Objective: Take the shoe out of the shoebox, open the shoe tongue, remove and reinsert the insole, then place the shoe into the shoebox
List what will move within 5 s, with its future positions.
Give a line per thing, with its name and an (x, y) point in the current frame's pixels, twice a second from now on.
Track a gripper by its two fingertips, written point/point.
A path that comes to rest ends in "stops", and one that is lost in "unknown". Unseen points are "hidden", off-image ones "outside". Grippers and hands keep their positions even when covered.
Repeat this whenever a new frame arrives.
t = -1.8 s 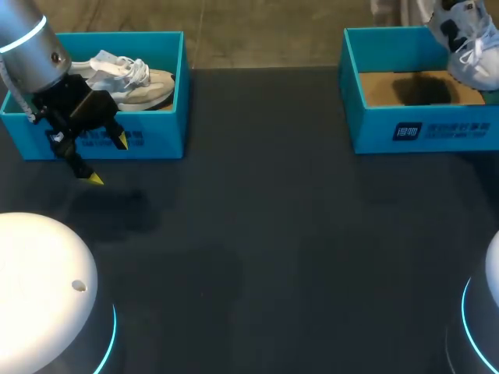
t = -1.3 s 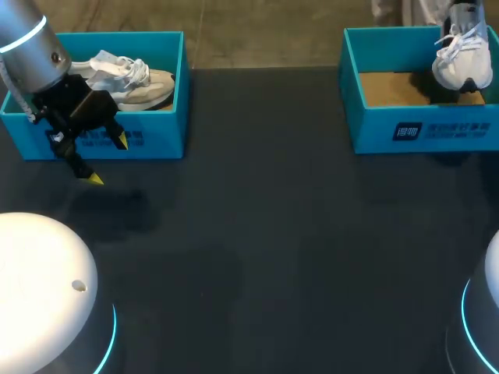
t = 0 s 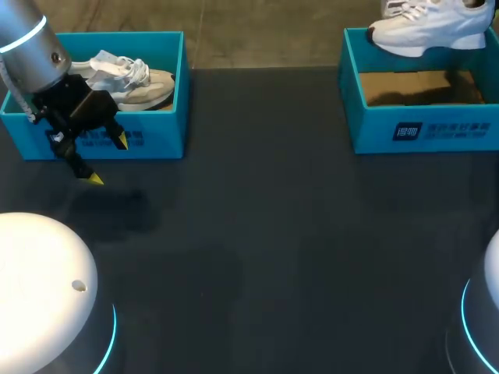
white and beige sneaker: (431, 25) (434, 41) (436, 44) (434, 54) (434, 61) (435, 70) (434, 80) (437, 83) (437, 94) (435, 100) (433, 105)
robot's right gripper: (485, 22)/(490, 21) (490, 39)/(496, 38) (493, 45)/(497, 45) (488, 57)/(494, 57) (488, 68)/(494, 68) (495, 73)/outside (494, 83)/outside (497, 85)/outside (497, 95)/outside (491, 102)/(497, 102) (486, 107)/(492, 106)

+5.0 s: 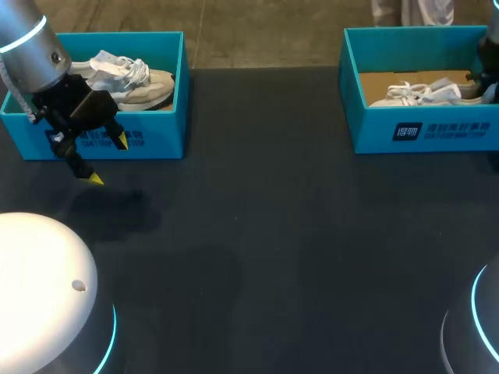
robot's right gripper: (486, 107)/(492, 106) (484, 108)/(490, 108) (482, 109)/(488, 108) (480, 109)/(485, 108) (480, 110)/(486, 109) (485, 109)/(491, 108) (485, 112)/(491, 112) (484, 114)/(490, 113) (478, 112)/(494, 111) (482, 100)/outside (472, 87)/outside

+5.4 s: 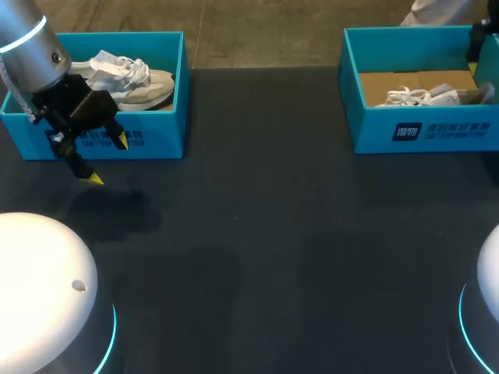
robot's left gripper: (122, 151)/(101, 182) (122, 151)/(101, 182) (122, 151)/(101, 182) (111, 138)/(86, 169) (73, 101)/(35, 123) (43, 65)/(1, 80) (42, 61)/outside (46, 58)/(5, 61) (47, 58)/(8, 58) (62, 61)/(25, 59) (72, 66)/(37, 65)

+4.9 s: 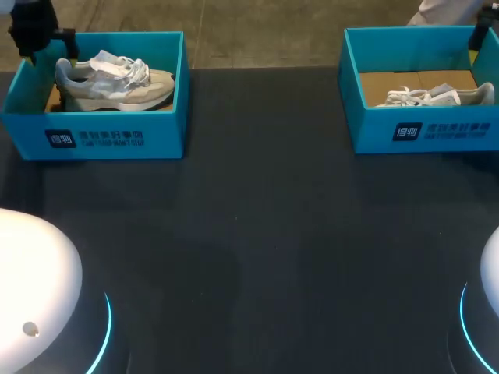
white and beige sneaker: (115, 84) (115, 84) (115, 84) (115, 84) (115, 84) (116, 82) (115, 76) (105, 65) (90, 48) (76, 32) (67, 25)
robot's left gripper: (72, 65)/(36, 63) (76, 68)/(41, 68) (79, 75)/(46, 75) (81, 81)/(50, 80) (80, 86)/(52, 86) (71, 88)/(58, 88) (67, 83)/(61, 83) (53, 71)/(46, 71) (37, 56)/(30, 56) (16, 36)/(9, 36) (1, 27)/outside

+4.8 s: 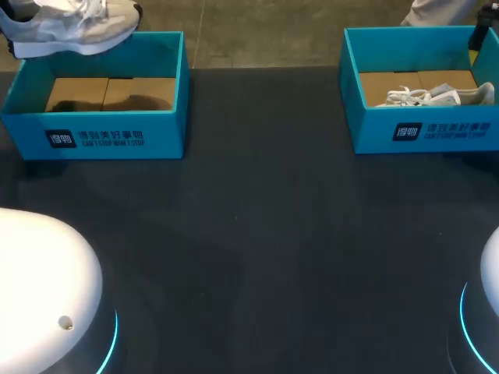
white and beige sneaker: (69, 24) (70, 31) (90, 58) (115, 94) (145, 136) (177, 176) (188, 186) (220, 225) (242, 256) (254, 261) (265, 266)
robot's left gripper: (7, 30)/outside (2, 33)/outside (23, 66)/(14, 66) (45, 100)/(36, 99) (69, 136)/(60, 135) (103, 179)/(94, 178) (109, 183)/(100, 182) (136, 218)/(126, 217) (161, 249)/(152, 248) (184, 259)/(175, 258) (198, 266)/(189, 265)

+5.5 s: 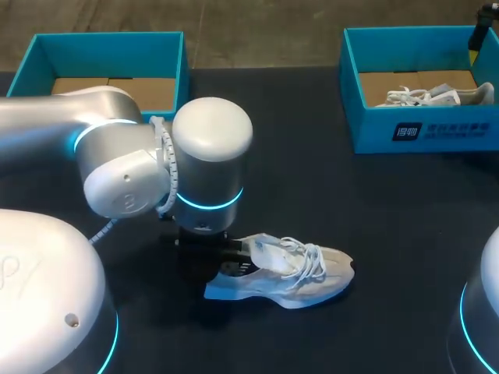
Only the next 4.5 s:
robot's left gripper: (201, 269)/(193, 268) (212, 268)/(191, 266) (228, 264)/(184, 260) (233, 251)/(187, 257) (203, 229)/(160, 254) (174, 224)/(132, 252) (169, 221)/(135, 260) (158, 228)/(137, 273) (144, 231)/(128, 277) (140, 239)/(130, 285)

